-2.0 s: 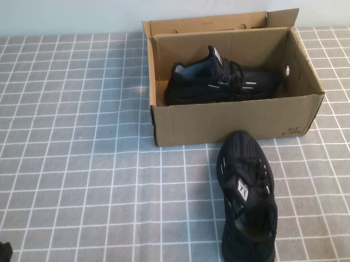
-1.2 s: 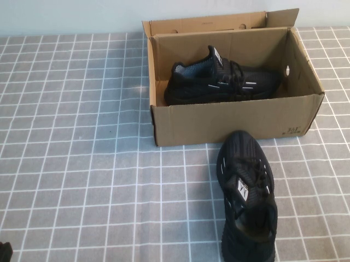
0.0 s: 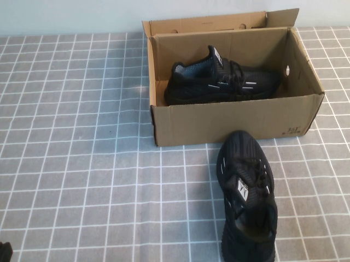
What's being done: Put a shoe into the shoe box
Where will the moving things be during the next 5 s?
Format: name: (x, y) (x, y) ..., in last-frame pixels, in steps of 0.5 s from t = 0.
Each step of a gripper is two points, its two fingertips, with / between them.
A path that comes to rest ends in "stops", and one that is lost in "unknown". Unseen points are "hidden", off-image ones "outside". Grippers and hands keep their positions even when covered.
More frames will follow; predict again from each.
robot's right gripper: outside outside (315, 172)/(315, 172) (240, 211)/(243, 203) (233, 199)/(245, 174) (244, 195)/(258, 171) (253, 188)/(269, 163) (246, 211)/(259, 185) (239, 201)/(251, 176) (246, 193)/(257, 170) (252, 180)/(253, 178)

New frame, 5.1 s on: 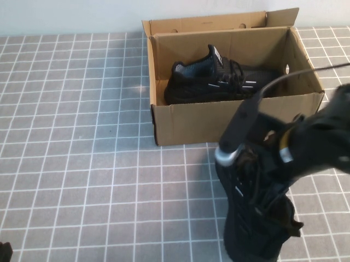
black sneaker: (253, 199) (284, 181) (284, 173) (276, 168) (269, 163) (284, 134) (286, 121) (268, 133) (260, 139) (261, 139) (267, 138)
robot's left gripper: (4, 250)/(4, 250) (4, 250)/(4, 250) (4, 250)/(4, 250) outside outside (83, 123)/(83, 123) (149, 97)/(149, 97) (188, 74)/(193, 82) (194, 66)/(203, 88) (229, 96)/(231, 127) (237, 108)/(240, 134)
robot's right gripper: (258, 173)/(259, 171) (304, 131)/(305, 129) (278, 115)/(279, 112) (271, 118)/(272, 116) (269, 115)/(270, 112) (281, 96)/(282, 94) (292, 60)/(293, 58) (265, 83)/(265, 80) (250, 100)/(250, 97) (251, 99)/(251, 96) (254, 102)/(254, 99)

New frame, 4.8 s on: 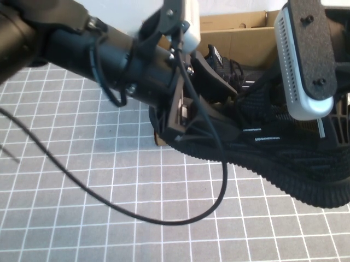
black sneaker: (262, 140) (273, 136) (260, 123) (246, 39) (242, 59) (241, 72) (242, 75) (243, 73) (242, 83) (240, 91) (237, 99)
robot's left gripper: (232, 101)/(235, 130) (241, 118)/(243, 133) (235, 120)/(236, 122) (234, 31)/(235, 33) (229, 53)/(229, 55) (232, 66)/(233, 67) (231, 65)/(231, 67) (235, 68)/(236, 69) (234, 79)/(234, 80) (235, 88)/(236, 89) (235, 98)/(236, 100)
robot's right gripper: (251, 99)/(250, 96) (256, 104)/(255, 101) (267, 93)/(271, 67) outside outside outside outside outside outside outside outside

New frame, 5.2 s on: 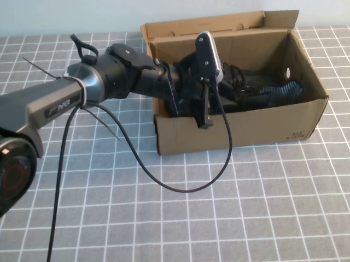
robot's left gripper: (235, 91)/(238, 106) (238, 37)/(245, 62) (199, 64)/(210, 70) (175, 74)/(186, 78) (166, 72)/(176, 78) (161, 72)/(172, 77) stops
robot's right gripper: outside outside outside (321, 63)/(322, 62) (278, 80)/(287, 81) (252, 103)/(270, 104) (258, 104)/(277, 105) (250, 101)/(264, 103) (248, 101)/(252, 101) (252, 93)/(253, 93) (253, 86)/(254, 86)

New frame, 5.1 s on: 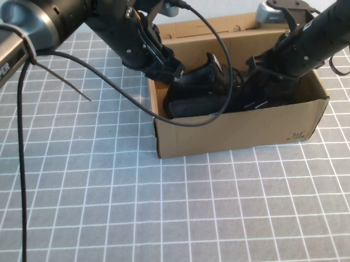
black sneaker: (235, 100) (235, 101) (235, 102) (235, 104) (234, 108) stops
robot's left gripper: (161, 72)/(171, 78) (174, 92)/(180, 95) (187, 113)/(187, 113) (190, 101)/(190, 101) (183, 62)/(183, 62) (141, 2)/(141, 2) (72, 127)/(72, 127) (48, 192)/(49, 192) (59, 216)/(59, 216) (61, 220)/(61, 220) (61, 220)/(61, 220)
robot's right gripper: (252, 88)/(256, 87) (247, 69)/(258, 68) (257, 65)/(258, 65) (259, 59)/(259, 59) (269, 36)/(269, 36) (346, 6)/(346, 6) outside outside outside outside outside

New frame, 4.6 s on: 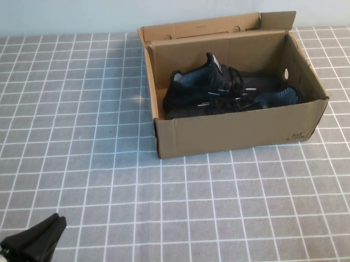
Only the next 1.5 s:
robot's left gripper: (61, 220)/(61, 221) (61, 221)/(61, 221) (60, 221)/(60, 221) (48, 212)/(48, 212)

